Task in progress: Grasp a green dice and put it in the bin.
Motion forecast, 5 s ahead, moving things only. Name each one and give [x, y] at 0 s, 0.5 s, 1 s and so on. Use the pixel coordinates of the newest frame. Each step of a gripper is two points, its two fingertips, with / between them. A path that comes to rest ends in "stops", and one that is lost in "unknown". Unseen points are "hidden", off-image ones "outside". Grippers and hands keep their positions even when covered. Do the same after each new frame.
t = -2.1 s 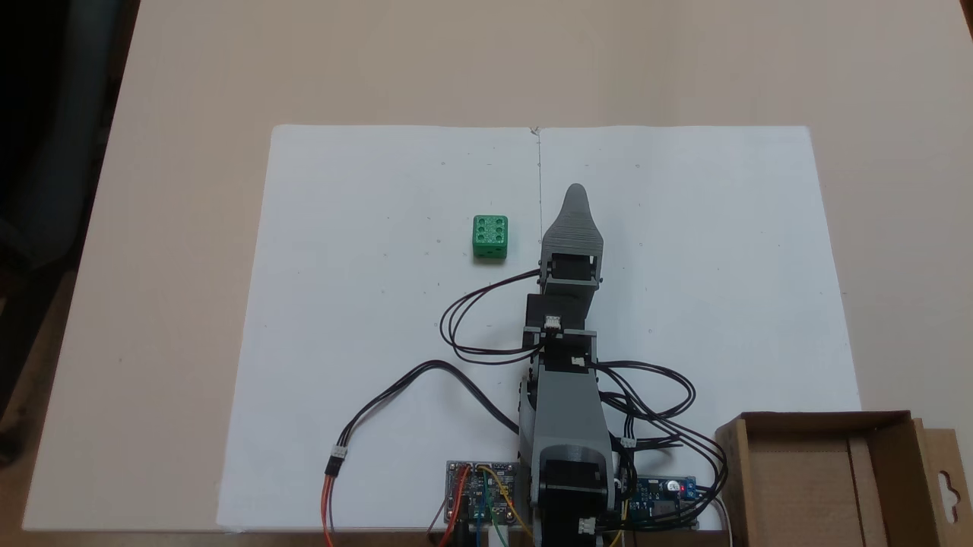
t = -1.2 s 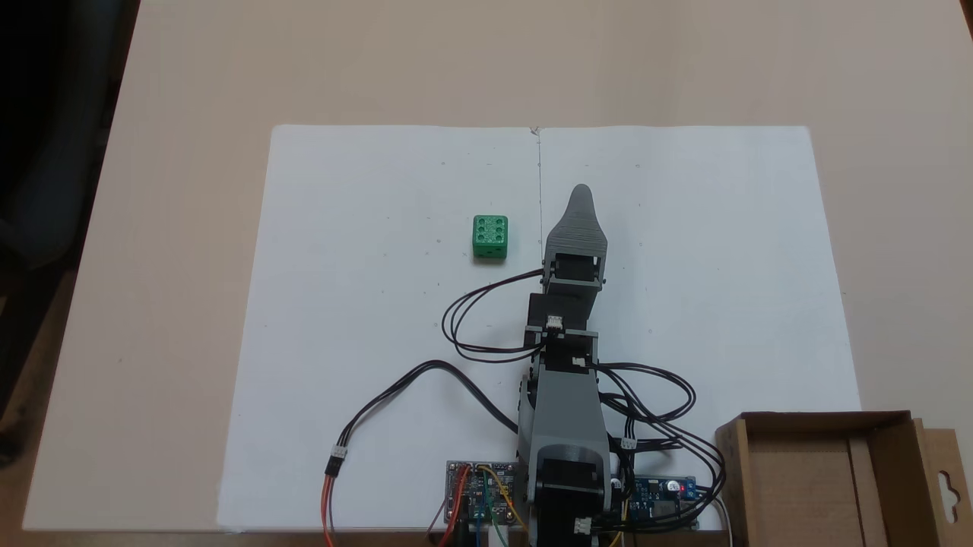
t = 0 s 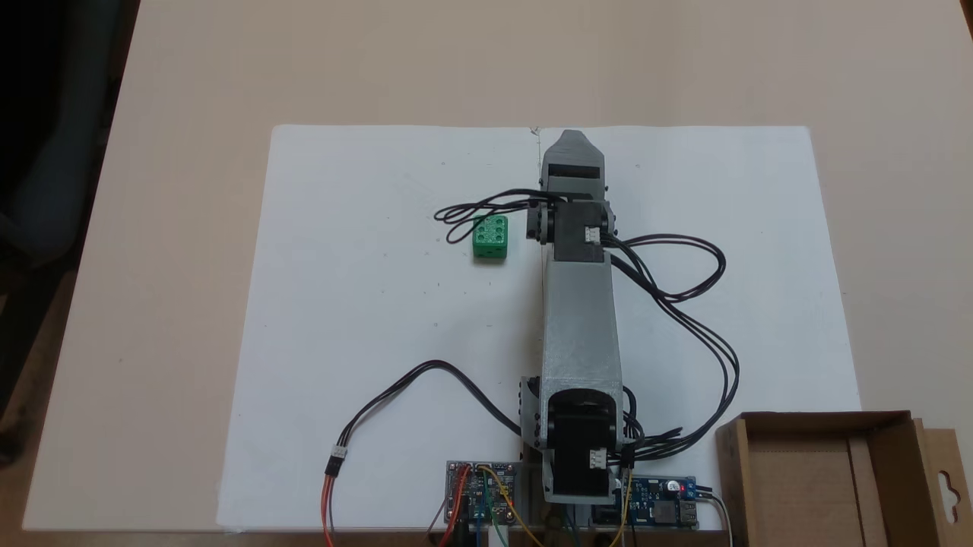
gripper: [560, 105]/[557, 160] [520, 168]/[534, 223] [473, 189]/[505, 232] [445, 185]/[482, 223] [441, 175]/[477, 213] [436, 181]/[473, 217] [439, 187]/[473, 223] [446, 191]/[478, 227] [452, 204]/[480, 235] [464, 220]/[480, 239] [464, 214]/[481, 233]

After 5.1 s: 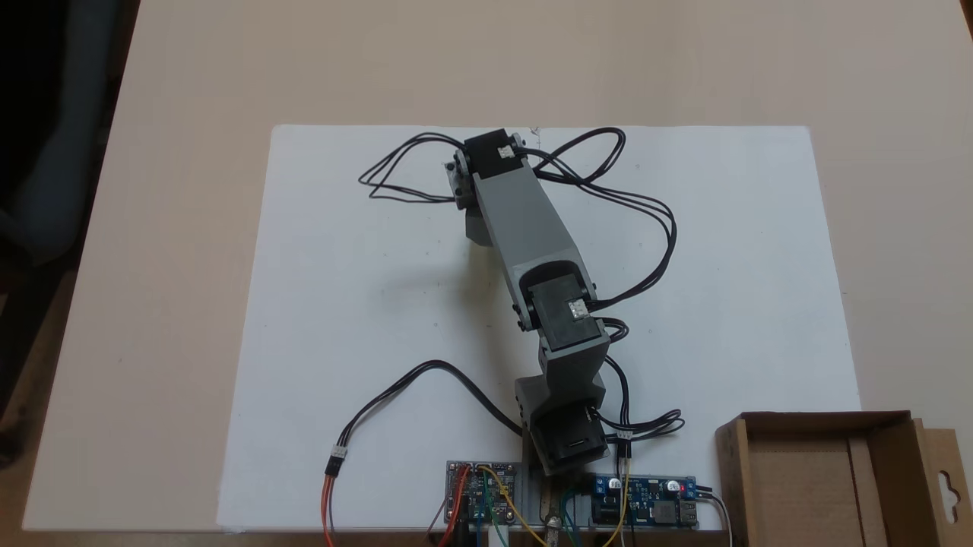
gripper: [462, 186]/[479, 206] [514, 117]/[527, 143] [753, 168]/[735, 194] [916, 354]/[876, 355] [921, 492]/[883, 474] [962, 533]/[884, 490] outside/[919, 431] [897, 149]/[827, 188] [643, 9]/[619, 78] [584, 107]/[573, 167] [580, 137]/[569, 189]

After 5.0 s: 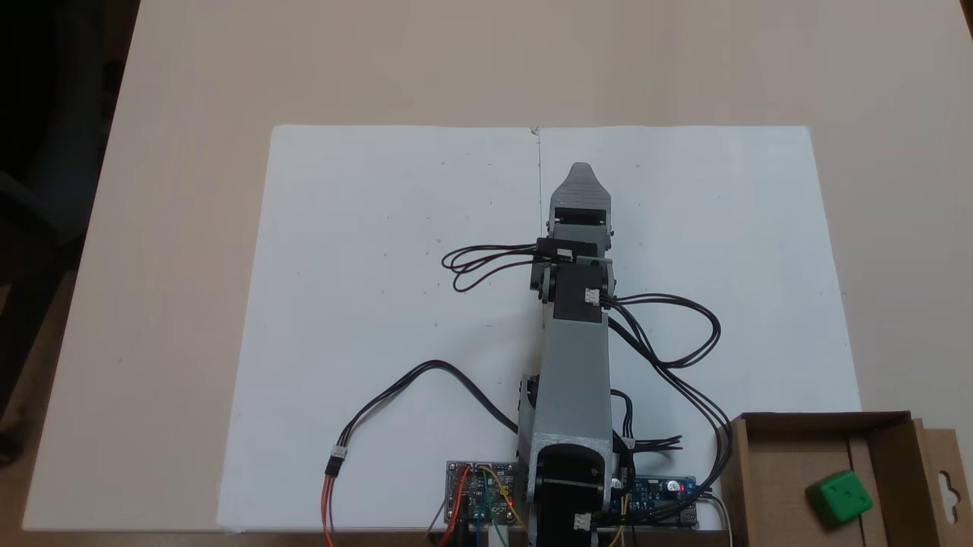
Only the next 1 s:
gripper: [580, 137]/[569, 189] [582, 133]/[571, 178] [569, 206]/[559, 246]

